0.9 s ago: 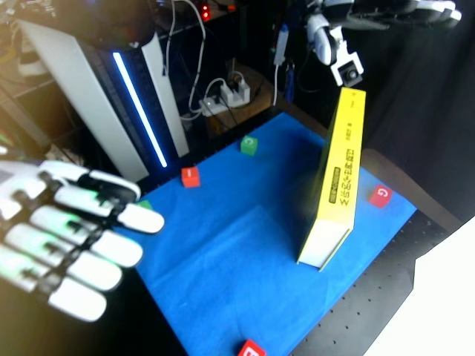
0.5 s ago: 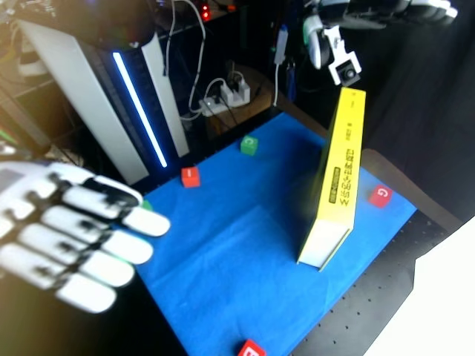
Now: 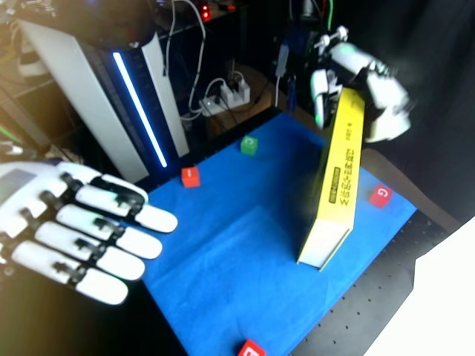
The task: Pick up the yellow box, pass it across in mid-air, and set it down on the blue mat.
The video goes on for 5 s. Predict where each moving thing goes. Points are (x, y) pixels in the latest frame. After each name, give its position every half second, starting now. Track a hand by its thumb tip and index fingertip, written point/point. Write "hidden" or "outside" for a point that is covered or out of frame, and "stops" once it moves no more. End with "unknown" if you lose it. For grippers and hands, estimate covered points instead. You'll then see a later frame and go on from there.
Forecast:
yellow box: (333, 179) (318, 174) (291, 171) (263, 168) (251, 163) (239, 158) (212, 193) (181, 240) (182, 249) (182, 259) (183, 260)
left hand: (146, 199)/(176, 224) (145, 200)/(180, 217) (181, 185)/(220, 196) (217, 171)/(260, 175) (199, 161)/(235, 176) (182, 152)/(210, 176) (148, 182)/(173, 217) (111, 222)/(133, 268) (123, 239)/(150, 289) (136, 255)/(168, 310) (137, 241)/(172, 286)
right hand: (320, 127)/(373, 138) (310, 126)/(350, 129) (294, 108)/(325, 121) (278, 89)/(300, 112) (290, 80)/(355, 88) (303, 70)/(410, 64) (317, 78)/(433, 54) (332, 90)/(447, 47) (330, 91)/(441, 54) (328, 92)/(435, 62) (328, 93)/(427, 68)

